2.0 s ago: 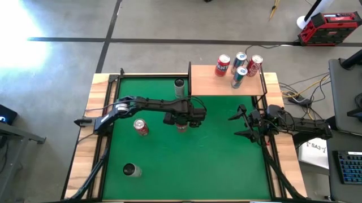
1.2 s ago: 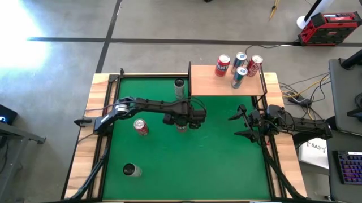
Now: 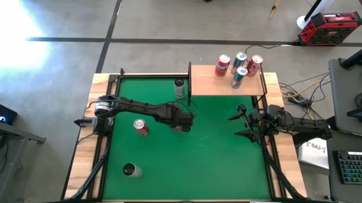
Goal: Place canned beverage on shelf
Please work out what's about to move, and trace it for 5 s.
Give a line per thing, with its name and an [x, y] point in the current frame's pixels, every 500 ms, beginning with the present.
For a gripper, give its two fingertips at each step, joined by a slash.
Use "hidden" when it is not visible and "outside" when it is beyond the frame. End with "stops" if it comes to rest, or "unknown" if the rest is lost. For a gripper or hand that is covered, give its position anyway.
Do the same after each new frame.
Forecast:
red soda can: [178, 125] [178, 125] [178, 125] [179, 125] [179, 125] [179, 125] [180, 125] [182, 125] [187, 125] [195, 119] [204, 113]
robot's left gripper: [171, 121]/[184, 126] [174, 121]/[186, 126] [172, 121]/[183, 126] [176, 120]/[187, 126] [175, 121]/[187, 127] [176, 120]/[186, 127] [178, 120]/[188, 128] [181, 121]/[188, 127] [185, 120]/[192, 127] [191, 115]/[199, 122] [199, 108]/[208, 115]

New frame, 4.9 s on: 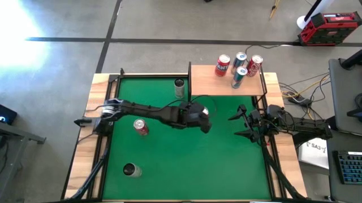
red soda can: [202, 115] [210, 103] [218, 90] [220, 86] [221, 84] [220, 83] [219, 82] [220, 82] [219, 81] stops
robot's left gripper: [198, 110]/[207, 117] [207, 98]/[216, 105] [216, 84]/[224, 91] [219, 77]/[227, 84] [220, 79]/[227, 87] [220, 77]/[226, 85] [220, 76]/[226, 85] [220, 74]/[228, 85] [216, 74]/[225, 84] [206, 74]/[214, 84] [190, 80]/[200, 88]

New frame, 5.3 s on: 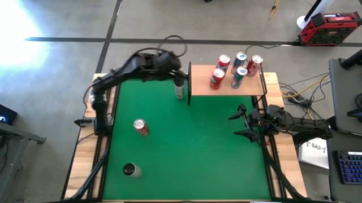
robot's left gripper: [165, 68]/[179, 74] [139, 72]/[154, 75] [133, 83]/[147, 86] [134, 91]/[147, 94] [135, 95]/[147, 99] [153, 99]/[162, 105] [150, 97]/[155, 104] [145, 95]/[148, 102] [145, 97]/[149, 103] [146, 97]/[151, 104] [144, 95]/[150, 101]

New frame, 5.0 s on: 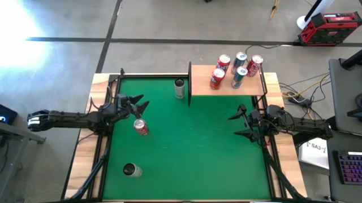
silver can with black top: [179, 89] [179, 89] [179, 89] [179, 89] [179, 89] [179, 89] [178, 94] [176, 99] [179, 107] [183, 115] [186, 119]
robot's left gripper: [144, 95]/[150, 101] [145, 96]/[151, 102] [148, 98]/[155, 102] [158, 95]/[168, 99] [172, 91]/[185, 97] [174, 85]/[187, 90] [176, 83]/[186, 86] [175, 87]/[183, 89] [177, 101]/[186, 101] [177, 113]/[186, 111] [181, 116]/[189, 113]

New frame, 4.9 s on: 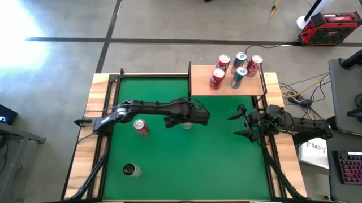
robot's left gripper: [180, 116]/[189, 113] [179, 116]/[188, 112] [177, 115]/[188, 111] [176, 114]/[191, 116] [178, 113]/[187, 114] [179, 114]/[188, 113] [179, 115]/[187, 113] [178, 112]/[187, 112] [176, 112]/[188, 114] [176, 113]/[191, 114] [173, 112]/[188, 112]

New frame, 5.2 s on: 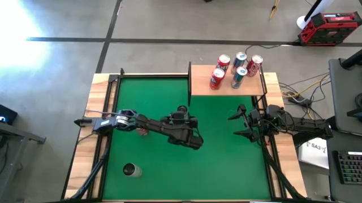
silver can with black top: [182, 114] [182, 114] [184, 114] [189, 113] [194, 108] [200, 96] [203, 82] [202, 72] [200, 68] stops
robot's left gripper: [173, 112]/[188, 112] [175, 111]/[188, 111] [180, 110]/[188, 111] [186, 108]/[195, 110] [188, 102]/[198, 105] [197, 90]/[206, 93] [200, 75]/[209, 78] [199, 66]/[208, 68] [198, 59]/[206, 61] [198, 55]/[207, 58] [200, 55]/[209, 58]

